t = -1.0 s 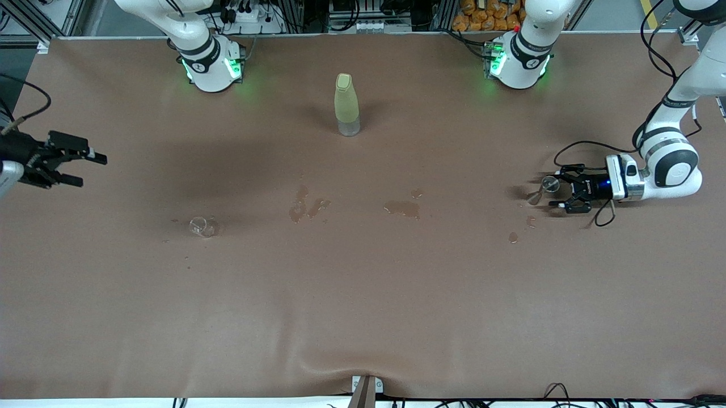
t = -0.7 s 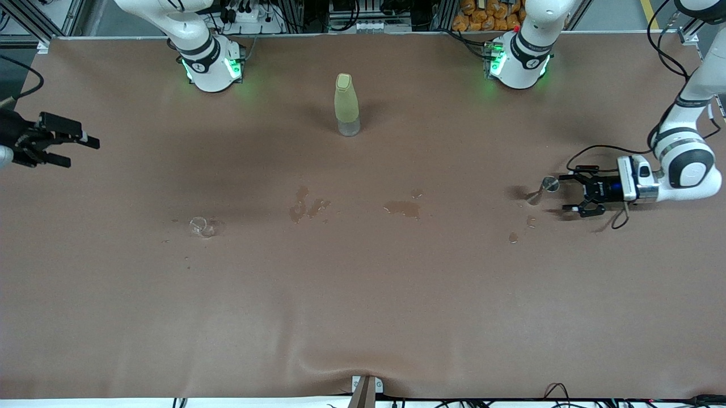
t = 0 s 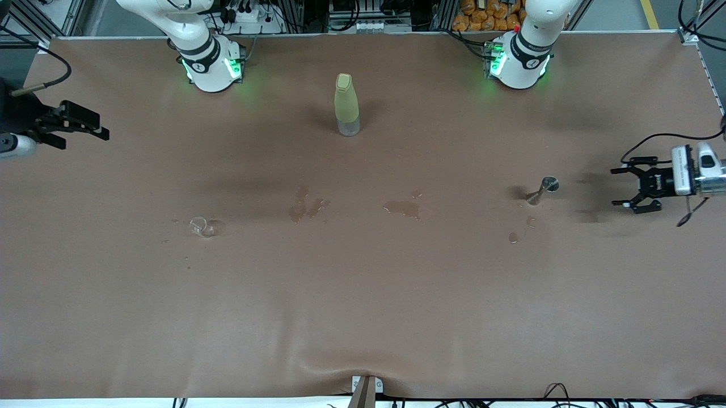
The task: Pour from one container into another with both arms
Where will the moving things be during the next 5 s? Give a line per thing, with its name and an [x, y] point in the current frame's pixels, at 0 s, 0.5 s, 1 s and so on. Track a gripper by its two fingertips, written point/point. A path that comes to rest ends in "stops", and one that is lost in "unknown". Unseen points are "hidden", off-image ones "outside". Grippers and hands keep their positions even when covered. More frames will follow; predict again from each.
robot's left gripper: [611, 173]/[613, 202] [653, 162]/[657, 194] [680, 151]/[683, 187] [673, 152]/[680, 192] [669, 146]/[693, 184] [648, 161]/[685, 183] [618, 173]/[660, 177] [607, 177]/[650, 174] [608, 188]/[648, 181] [604, 194]/[643, 185] [602, 204]/[641, 193]
robot's right gripper: [67, 145]/[108, 136] [28, 139]/[73, 134] [14, 144]/[60, 141] [13, 148]/[60, 147] [26, 149]/[72, 148] stops

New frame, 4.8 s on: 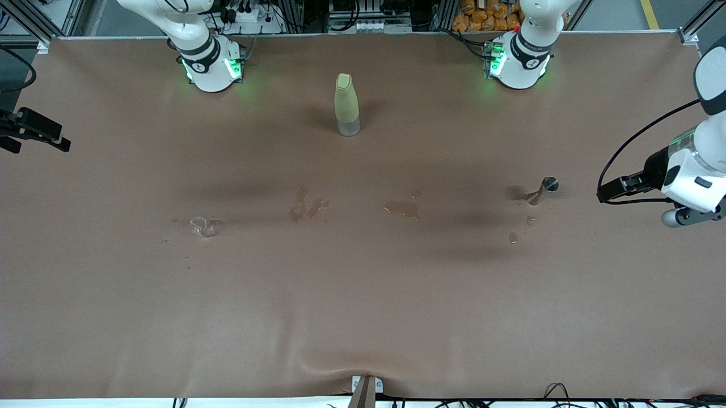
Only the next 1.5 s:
robot's left gripper: [601, 199]/[640, 188] [605, 206]/[645, 195] [615, 206]/[653, 194] [620, 204]/[659, 194]

